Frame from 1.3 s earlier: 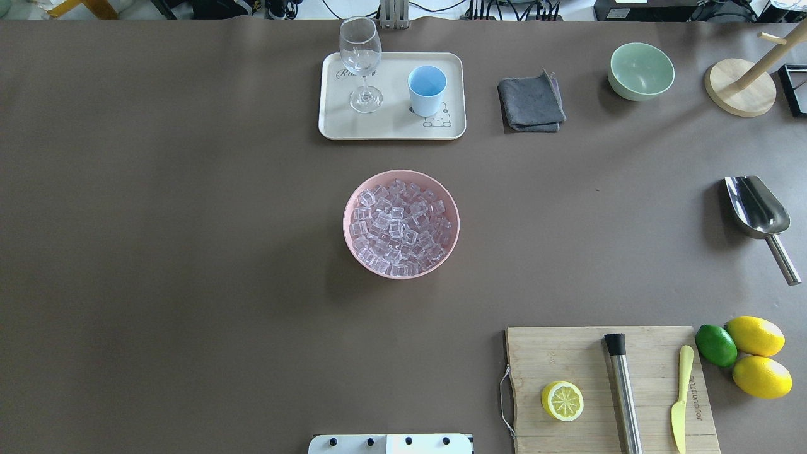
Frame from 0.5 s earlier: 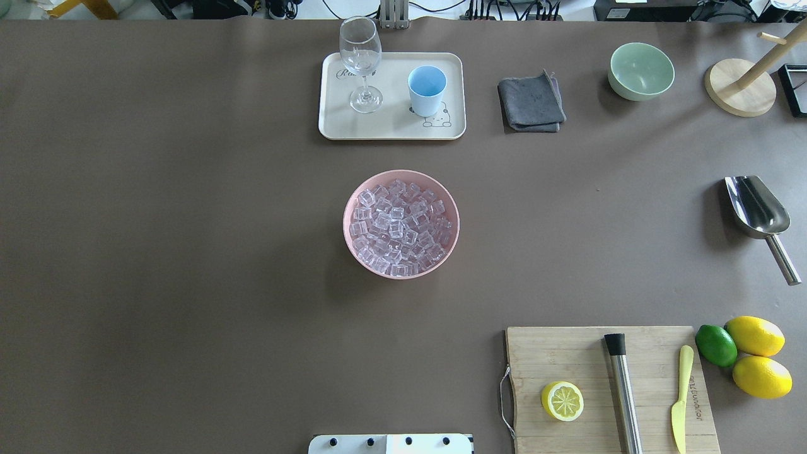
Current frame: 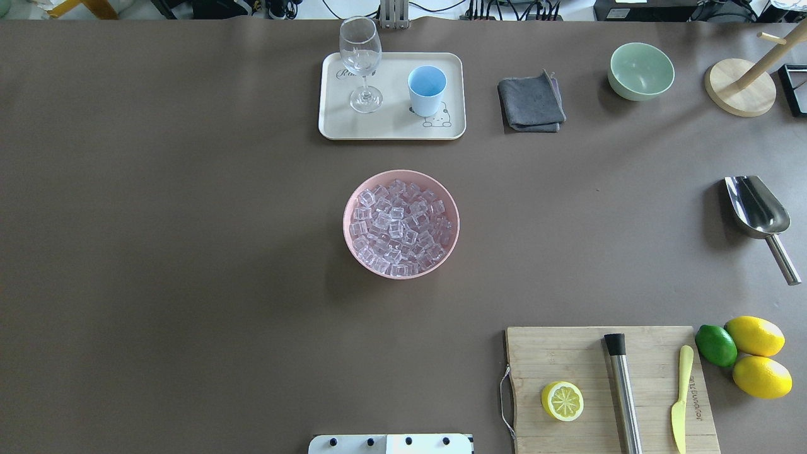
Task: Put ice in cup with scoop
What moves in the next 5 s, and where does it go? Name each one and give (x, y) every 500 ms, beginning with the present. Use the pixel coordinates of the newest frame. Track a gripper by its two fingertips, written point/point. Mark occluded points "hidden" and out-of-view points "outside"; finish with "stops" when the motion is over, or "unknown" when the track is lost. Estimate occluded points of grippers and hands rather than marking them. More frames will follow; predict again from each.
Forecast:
metal scoop: (760, 218) (760, 218) (760, 218) (760, 218) (760, 218) (760, 218) (758, 218) (756, 216) (753, 210) (732, 196) (711, 182)
robot's left gripper: outside (91, 144)/(110, 181) (217, 199)/(222, 243) (272, 205)/(269, 252) (302, 221)/(299, 267) (320, 237)/(323, 281) (335, 237)/(339, 280) (349, 233)/(352, 277) (348, 226)/(349, 270) stops
robot's right gripper: outside outside outside (794, 260)/outside (774, 266)/outside (757, 267)/(795, 264) (767, 272)/(780, 271) (766, 272)/(776, 271) (770, 269)/(781, 267) (766, 260)/(775, 257) (749, 239)/(757, 232)

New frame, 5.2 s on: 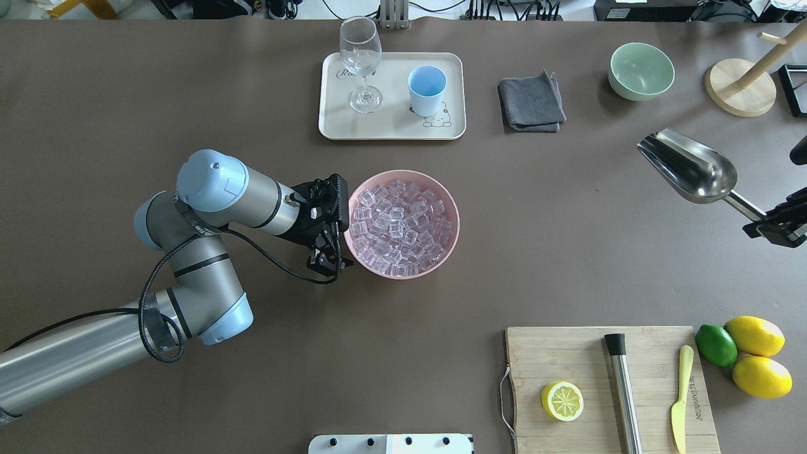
metal scoop: (701, 175) (633, 174) (565, 173) (534, 188) (510, 205) (494, 203) (478, 203) (462, 208) (447, 213) (434, 219) (431, 224)
robot's right gripper: (747, 233)/(753, 225) (693, 210)/(698, 201) (628, 209)/(634, 199) (590, 220)/(595, 208) (582, 225)/(585, 212) (566, 217)/(567, 203) (543, 209)/(544, 196) (534, 214)/(535, 201) (518, 221)/(518, 209) (499, 224)/(498, 212) (498, 232)/(498, 220)

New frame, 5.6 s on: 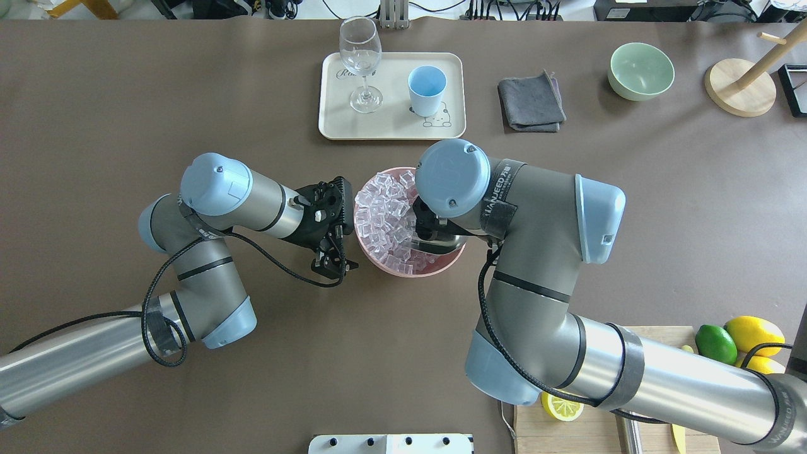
metal scoop: (432, 224) (430, 222) (427, 219) (430, 212) (434, 206) (437, 201) (446, 187) (449, 167) (466, 123) (475, 94) (475, 85)
clear ice cube: (366, 194) (366, 185) (367, 175) hidden hidden hidden hidden hidden hidden (314, 194) (314, 194)
clear ice cube: (388, 207) (388, 203) (388, 200) (392, 195) (398, 191) (400, 188) (405, 174) (409, 152) (428, 106) (437, 76) (440, 70)
robot's left gripper: (353, 223)/(354, 266) (361, 220)/(363, 264) (363, 220)/(365, 263) (364, 220)/(366, 263) (362, 220)/(364, 264) (360, 221)/(361, 264) (353, 220)/(355, 263) (346, 220)/(347, 263) (331, 218)/(333, 262) (298, 203)/(302, 245) (260, 177)/(273, 217)
robot's right gripper: (510, 239)/(510, 228) (503, 244)/(505, 233) (491, 244)/(494, 233) (491, 243)/(494, 232) (502, 235)/(506, 224) (505, 233)/(509, 222) (511, 224)/(515, 214) (513, 209)/(518, 199) (516, 174)/(523, 166) (516, 141)/(524, 134) (510, 133)/(517, 128)

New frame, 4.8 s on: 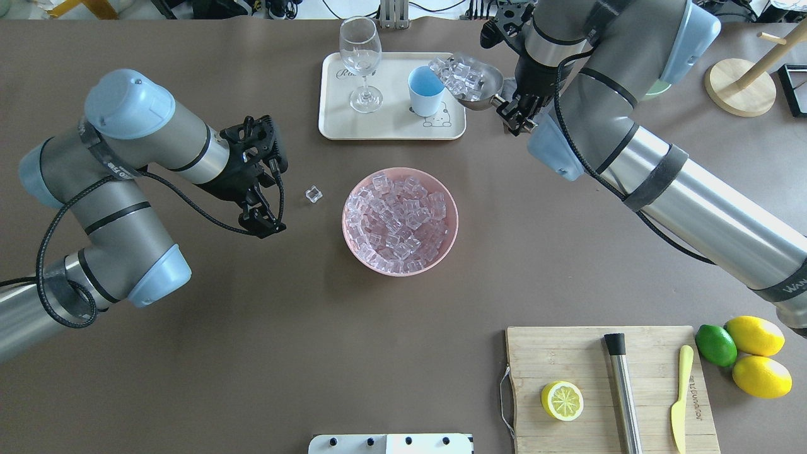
metal scoop: (475, 83) (475, 88) (474, 92) (476, 92) (477, 85) (477, 80) (477, 79) (479, 82) (482, 84) (559, 116) (639, 149)
clear ice cube: (439, 67) (441, 75) (443, 81) (445, 82) (446, 76) (444, 70) (424, 61) (412, 64) (403, 69) stops
robot's left gripper: (275, 189)/(283, 230) (216, 151)/(244, 181) (151, 126)/(189, 148) (68, 113)/(113, 129) outside/(0, 120) outside outside outside outside outside outside
robot's right gripper: (512, 134)/(520, 128) (511, 134)/(518, 128) (512, 134)/(519, 128) (515, 133)/(522, 127) (523, 117)/(530, 111) (521, 111)/(529, 104) (519, 107)/(527, 100) (520, 105)/(528, 99) (533, 112)/(540, 105) (585, 146)/(594, 140) (662, 199)/(674, 196)

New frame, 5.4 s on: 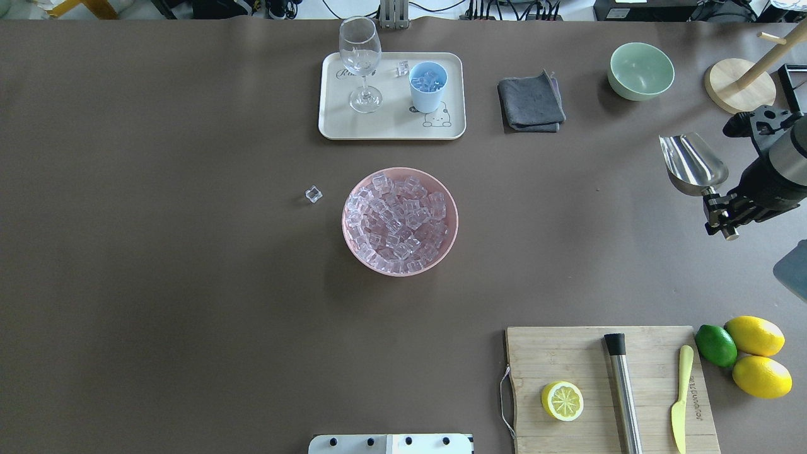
metal scoop: (697, 173) (711, 187) (723, 200) (724, 205) stops
robot's right gripper: (707, 231)/(718, 230) (721, 245)/(732, 245) (726, 255)/(737, 255) (727, 262)/(738, 262) (717, 264)/(745, 265) (710, 254)/(759, 257) (753, 234)/(804, 234) (805, 220)/outside outside outside outside

